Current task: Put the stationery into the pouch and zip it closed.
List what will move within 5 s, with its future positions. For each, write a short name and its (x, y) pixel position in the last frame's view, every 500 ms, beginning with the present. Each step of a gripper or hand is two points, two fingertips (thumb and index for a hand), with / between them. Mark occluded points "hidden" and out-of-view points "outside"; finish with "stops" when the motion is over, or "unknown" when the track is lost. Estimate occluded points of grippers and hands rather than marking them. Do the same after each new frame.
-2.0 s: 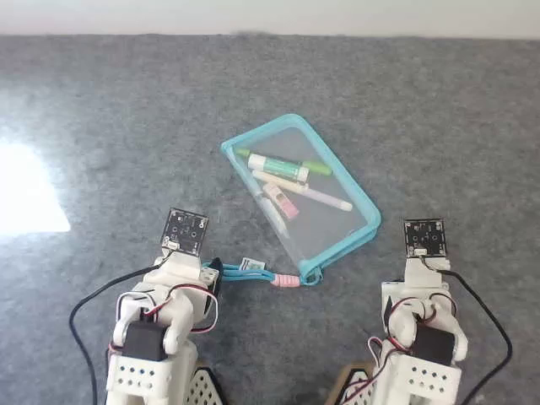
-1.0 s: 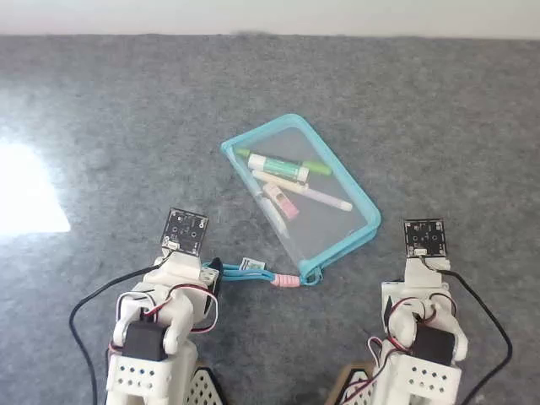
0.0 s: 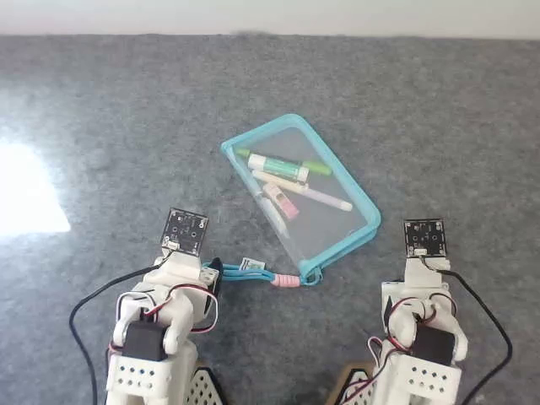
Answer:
left gripper: (192, 257)/(217, 259) (192, 257)/(217, 259) (191, 256)/(215, 258) (186, 250)/(203, 251) (167, 248)/(179, 249) (165, 246)/(176, 247) (165, 246)/(176, 247) (165, 246)/(176, 247) (152, 230)/(165, 230) (164, 233)/(176, 234) (176, 236)/(187, 237)
right gripper: (398, 280)/(409, 279) (398, 280)/(409, 279) (398, 280)/(409, 279) (395, 277)/(406, 276) (385, 277)/(395, 273) (375, 274)/(386, 270) (371, 247)/(382, 243) (367, 219)/(378, 215) (353, 219)/(364, 214) (360, 238)/(371, 233) (368, 256)/(378, 253)

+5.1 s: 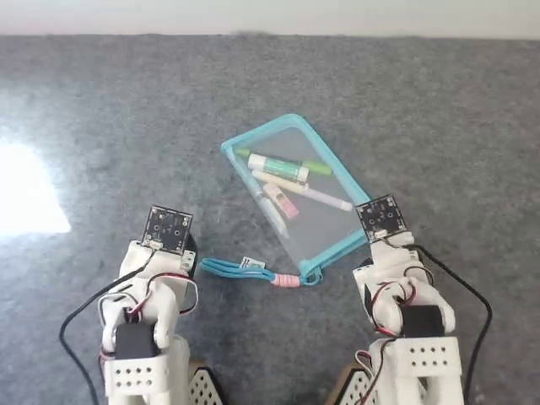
blue-edged mesh zipper pouch: (301, 194) (301, 194) (301, 194) (301, 194) (297, 191) (245, 201) (173, 219) hidden hidden hidden hidden
green pen: (283, 161) (283, 161) (283, 161) (283, 161) (283, 163) (250, 220) (202, 304) hidden hidden hidden hidden
green and white glue stick: (278, 168) (278, 168) (278, 168) (278, 168) (275, 167) (239, 223) (190, 308) hidden hidden hidden hidden
cream and lilac pen: (302, 191) (302, 191) (302, 191) (302, 191) (297, 190) (249, 212) (181, 245) hidden hidden hidden hidden
light blue pen: (262, 197) (262, 197) (262, 197) (262, 197) (256, 198) (196, 237) (114, 295) hidden hidden hidden hidden
pink eraser: (281, 201) (281, 201) (281, 201) (281, 201) (274, 197) (233, 224) (179, 270) hidden hidden hidden hidden
left gripper: (178, 236)/(189, 238) (180, 247)/(190, 249) (181, 259)/(192, 261) stops
right gripper: (370, 260)/(380, 256) (370, 264)/(380, 262) (370, 260)/(380, 257) (370, 268)/(380, 266) stops
human hand: outside outside outside (251, 297)/(236, 278) (271, 274)/(254, 262) (235, 190)/(206, 166) (160, 89)/(114, 42) outside outside outside outside

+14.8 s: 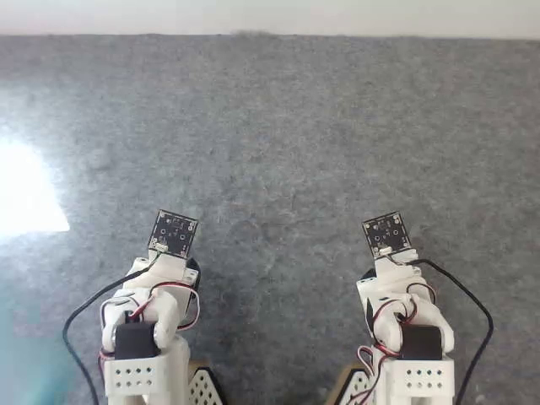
blue-edged mesh zipper pouch: (17, 371) (202, 157) (262, 160) (418, 211) hidden hidden hidden hidden hidden hidden hidden
green pen: hidden (182, 278) (221, 275) (267, 299) (276, 250) (289, 278) (325, 283) (352, 287) stops
green and white glue stick: hidden (149, 166) (227, 156) (328, 168) (311, 136) (349, 206) (370, 246) stops
cream and lilac pen: hidden (148, 270) (190, 256) (226, 271) (251, 232) (273, 268) (303, 272) (295, 265) stops
light blue pen: hidden (135, 207) (201, 190) (277, 197) (273, 167) (282, 222) (313, 236) (328, 234) stops
pink eraser: hidden hidden hidden hidden hidden hidden (319, 271) (341, 269) stops
right gripper: (373, 271)/(383, 268) (373, 271)/(383, 268) (373, 271)/(383, 268) (373, 271)/(383, 268) (371, 271)/(381, 268) (362, 273)/(372, 269) (354, 274)/(364, 270) stops
human hand: outside (181, 216)/(142, 230) (242, 213)/(182, 210) (319, 252)/(240, 221) (310, 195)/(260, 183) (308, 258)/(273, 223) (324, 277)/(288, 222) (305, 245)/(291, 223) outside outside outside

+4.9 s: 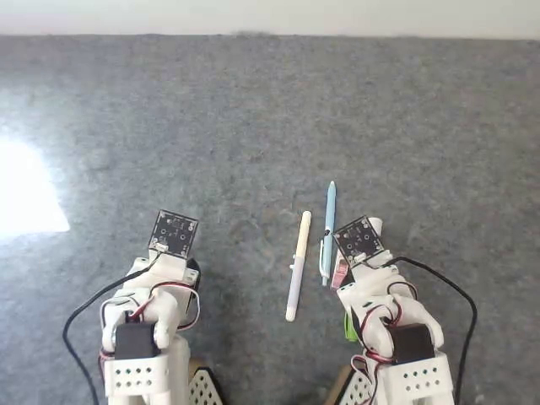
blue-edged mesh zipper pouch: hidden hidden hidden hidden (168, 111) (261, 161) (294, 186) (294, 187) (294, 187) (295, 186) (252, 84)
human hand: outside outside outside outside (185, 195)/(152, 189) (237, 215)/(213, 195) (201, 230)/(182, 172) outside (241, 281)/(230, 241) (289, 257)/(274, 230) (195, 148)/(196, 97)

